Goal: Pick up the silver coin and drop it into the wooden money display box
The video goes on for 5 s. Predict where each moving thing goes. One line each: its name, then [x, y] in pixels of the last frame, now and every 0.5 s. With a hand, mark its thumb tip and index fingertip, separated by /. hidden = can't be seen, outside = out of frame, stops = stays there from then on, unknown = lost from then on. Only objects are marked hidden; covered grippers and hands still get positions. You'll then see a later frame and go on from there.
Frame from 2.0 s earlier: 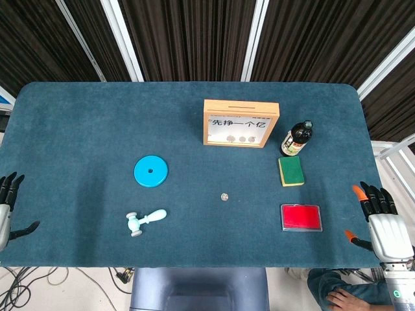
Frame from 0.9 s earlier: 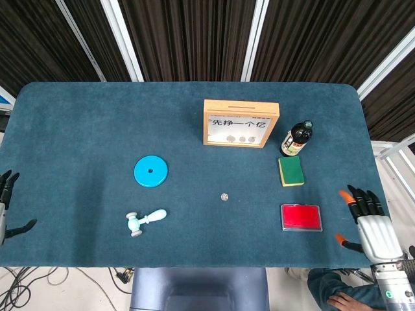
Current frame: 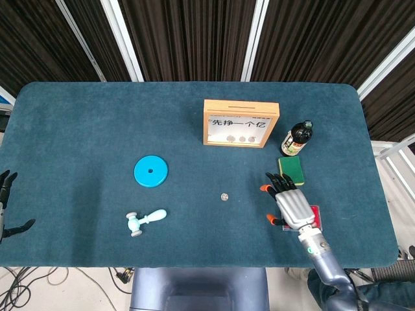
silver coin: [224, 197] [224, 197] [224, 197] [224, 197] [224, 197] [224, 197] [224, 197] [224, 197] [225, 197] [227, 198] [231, 189]
right robot hand: [268, 216]/[261, 189] [248, 209]/[242, 187] [236, 209]/[231, 193] [230, 207]/[224, 193] [230, 207]/[224, 194] [230, 207]/[225, 195] [229, 207]/[223, 196] [227, 206]/[222, 196] [227, 203]/[223, 196] [227, 200]/[226, 196] [231, 190]/[231, 187]

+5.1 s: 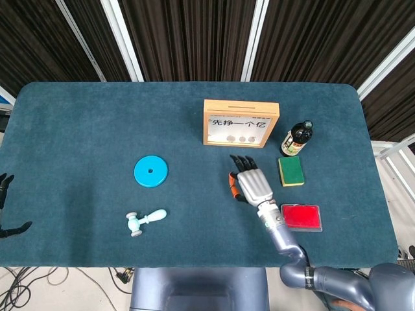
silver coin: [232, 187] [246, 145] [245, 117] [245, 95] [243, 91] [241, 97] [241, 101] [241, 103] stops
left robot hand: [31, 222]/[14, 176] [30, 223]/[12, 176] [28, 223]/[10, 176] [25, 222]/[5, 176] stops
right robot hand: [232, 188]/[231, 185] [247, 147]/[246, 143] [247, 118]/[245, 115] [246, 96]/[245, 93] [243, 92]/[243, 88] [241, 98]/[240, 94] [241, 102]/[240, 98] [241, 104]/[240, 100] [242, 104]/[242, 101] stops

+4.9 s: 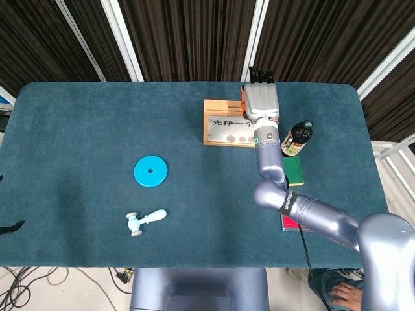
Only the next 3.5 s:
silver coin: [243, 104] [244, 106] [211, 136] [218, 137] stops
left robot hand: [24, 221]/[3, 176] [24, 221]/[3, 176] [23, 221]/[3, 176] [23, 221]/[1, 176] [24, 221]/[3, 176] [29, 222]/[11, 176] [37, 224]/[23, 178] [40, 224]/[27, 178]
right robot hand: [243, 106]/[243, 102] [244, 106]/[244, 102] [243, 110]/[242, 98] [246, 103]/[244, 82] [275, 146]/[272, 111] [323, 195]/[323, 158] [347, 226]/[350, 187] [349, 230]/[355, 189]

